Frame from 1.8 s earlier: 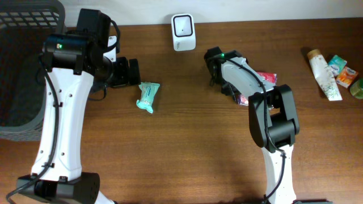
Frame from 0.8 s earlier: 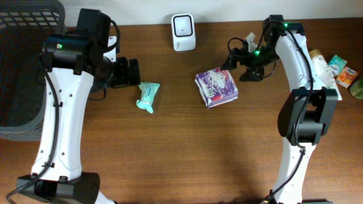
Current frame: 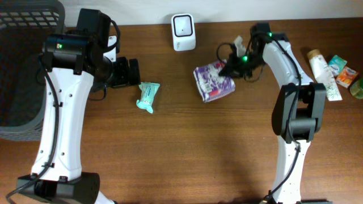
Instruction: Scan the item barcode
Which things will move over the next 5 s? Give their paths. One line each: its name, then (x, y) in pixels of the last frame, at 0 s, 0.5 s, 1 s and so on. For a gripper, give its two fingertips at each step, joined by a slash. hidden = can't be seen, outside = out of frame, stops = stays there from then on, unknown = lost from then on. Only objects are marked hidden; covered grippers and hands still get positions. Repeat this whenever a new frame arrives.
purple and red packet: (214, 82) (240, 67) (227, 47) (216, 32) (227, 44) (233, 74) (225, 89) (212, 83) (182, 28) (231, 17) (280, 48)
robot's right gripper: (221, 74)/(221, 74) (242, 59)/(242, 59) (222, 38)/(222, 38) (225, 25)/(225, 25) (225, 26)/(225, 26) (249, 76)/(249, 76) (217, 64)/(242, 64) (221, 89)/(224, 90) (193, 16)/(193, 16) (216, 21)/(216, 21) (329, 77)/(329, 77)

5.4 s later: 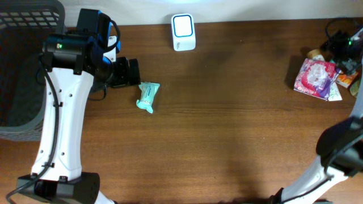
small mint-green pouch: (148, 96) (148, 96) (149, 97) (209, 93) hidden (210, 86) (216, 90) (217, 92) (209, 80) (198, 51) (200, 49)
robot's right gripper: (320, 48)/(335, 63) (164, 72)/(185, 75) (146, 97)/(153, 98) (209, 84)/(223, 83) (202, 96)/(215, 91) (207, 87)/(208, 87) (215, 92)/(217, 94) (222, 85)/(233, 92) (212, 90)/(213, 90) (198, 36)/(198, 36) (191, 38)/(191, 38)

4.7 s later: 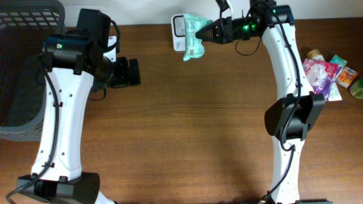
small mint-green pouch: (195, 37) (203, 57) (212, 77) (217, 89) (230, 84) (266, 71) (302, 58) (349, 119) (358, 131) (358, 131) hidden
robot's right gripper: (197, 35)/(197, 35) (204, 51)/(204, 51) (220, 83)/(223, 83) (214, 80)/(229, 78) (212, 60)/(212, 60) (181, 18)/(181, 18) (308, 53)/(308, 53) (349, 75)/(357, 80) (337, 58)/outside (283, 135)/(316, 146) (266, 130)/(296, 135)

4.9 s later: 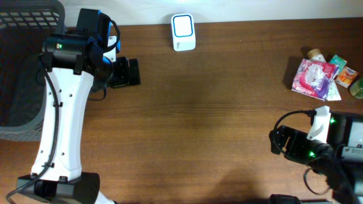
robot's left gripper: (106, 85)/(138, 79) (106, 85)/(138, 79) (106, 85)/(138, 80) (106, 85)/(138, 80) (105, 88)/(138, 82) (102, 111)/(134, 110) (97, 126)/(128, 128) (84, 132)/(114, 127) (87, 131)/(118, 128) stops
robot's right gripper: (271, 131)/(302, 141) (257, 122)/(288, 117) (253, 123)/(285, 115) (257, 123)/(286, 121) stops

